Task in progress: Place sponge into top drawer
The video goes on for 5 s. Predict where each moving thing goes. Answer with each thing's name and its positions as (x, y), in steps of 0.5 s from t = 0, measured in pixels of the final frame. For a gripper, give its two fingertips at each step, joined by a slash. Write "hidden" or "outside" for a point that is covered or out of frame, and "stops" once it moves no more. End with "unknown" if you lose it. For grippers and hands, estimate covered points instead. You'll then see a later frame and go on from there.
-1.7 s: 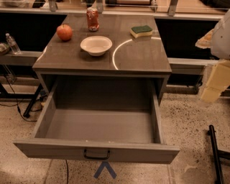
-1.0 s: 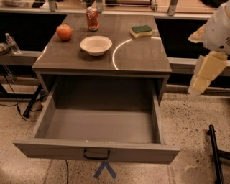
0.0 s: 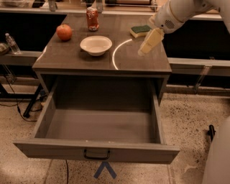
green and yellow sponge: (141, 31) (141, 31) (141, 31) (141, 31) (141, 31) (141, 31) (140, 31) (138, 31) (136, 29) (135, 25) (145, 12)
robot gripper: (141, 54)/(149, 20) (141, 55)/(149, 20) (137, 53)/(148, 21) (134, 47)/(147, 22) (133, 42)/(146, 23) (131, 39)/(144, 24) (129, 37)/(139, 26) (128, 34)/(135, 28) (129, 29)/(133, 26) (130, 23)/(132, 20) (139, 10)/(141, 7)

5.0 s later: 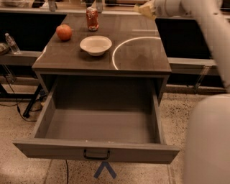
green and yellow sponge: (145, 12) hidden hidden hidden (200, 2) (213, 41) (211, 62) (206, 72) (193, 95) (177, 115) (158, 128)
robot gripper: (139, 10)/(141, 7) outside outside outside (202, 1)/(204, 0) (212, 38)/(214, 33) (210, 59)/(215, 54) (205, 70)/(208, 64) (192, 95)/(193, 88) (176, 116)/(177, 109) (158, 129)/(159, 123)

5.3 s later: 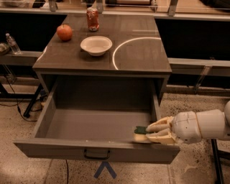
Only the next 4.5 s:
green and yellow sponge: (146, 134) (130, 138) (120, 138) (116, 126) (112, 116) (111, 113) (112, 114) (114, 116) stops
robot gripper: (146, 136)/(147, 129) (131, 140)/(131, 133) (121, 140)/(121, 133) (118, 129)/(118, 122) (114, 119)/(114, 112) (113, 116)/(113, 110) (113, 117)/(114, 111) (115, 124)/(116, 105) (121, 139)/(124, 93) (138, 140)/(149, 88)

